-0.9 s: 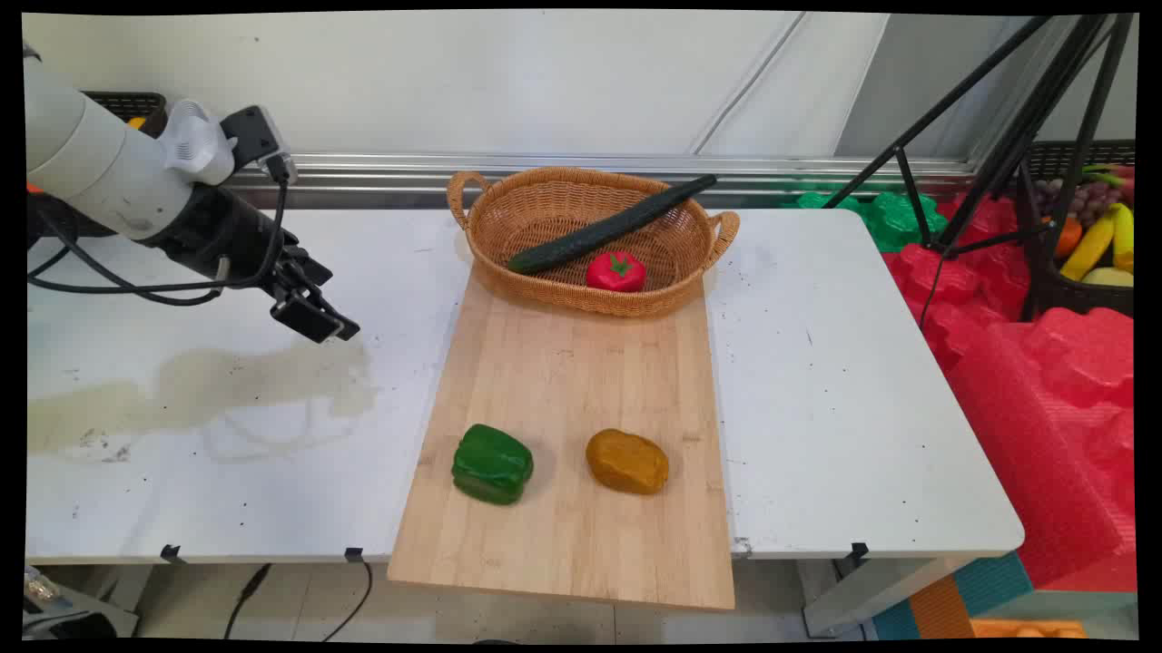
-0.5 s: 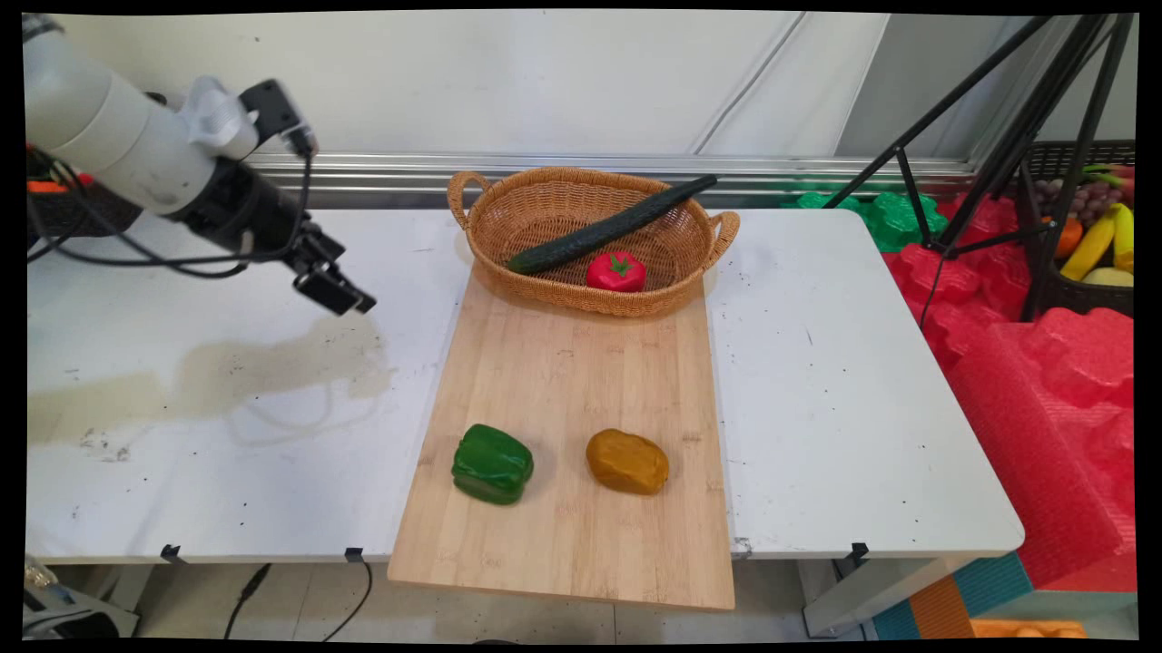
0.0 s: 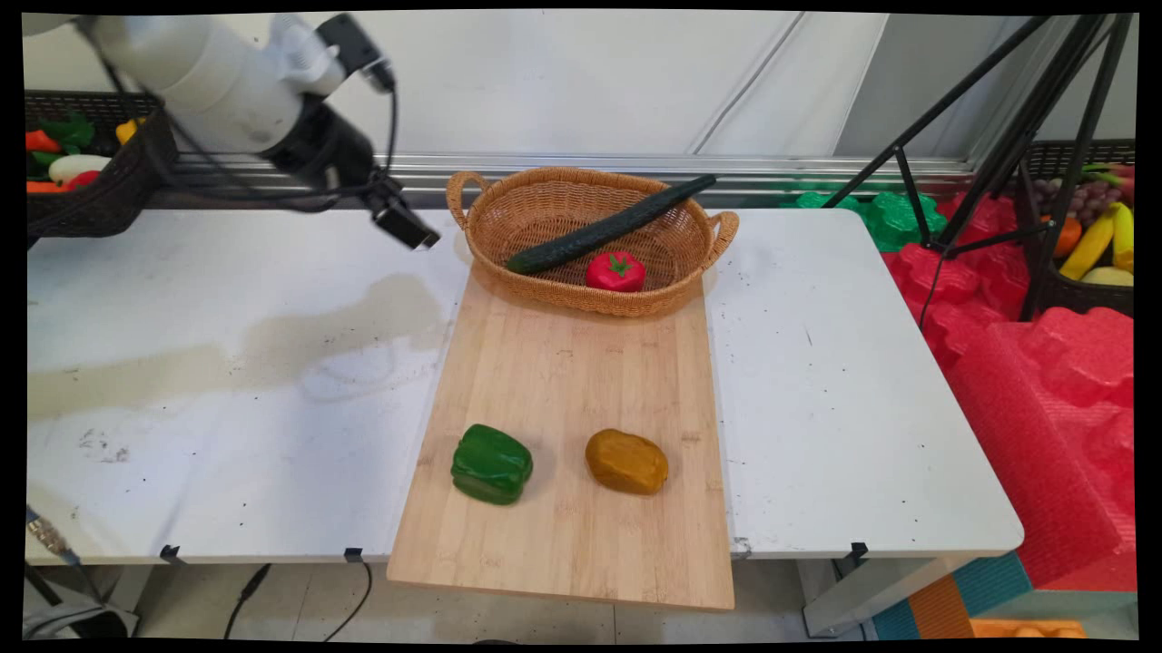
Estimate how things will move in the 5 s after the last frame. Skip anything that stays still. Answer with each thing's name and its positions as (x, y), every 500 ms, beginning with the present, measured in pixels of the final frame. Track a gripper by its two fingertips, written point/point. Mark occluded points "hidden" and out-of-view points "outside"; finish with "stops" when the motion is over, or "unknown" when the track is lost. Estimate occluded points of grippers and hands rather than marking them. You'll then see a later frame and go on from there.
dark green cucumber: (608, 227) (608, 227) (608, 227) (608, 227) (608, 227) (606, 220) (607, 188) (608, 171) (603, 217) (598, 263) (593, 305)
robot gripper: (432, 241)/(398, 189) (495, 208)/(465, 165) (554, 203)/(532, 162) (595, 224)/(579, 185) (618, 238)/(604, 204) (620, 231)/(610, 204) (616, 200)/(608, 175) (610, 186)/(605, 161) (595, 233)/(594, 207) (579, 281)/(584, 254) (570, 323)/(578, 296)

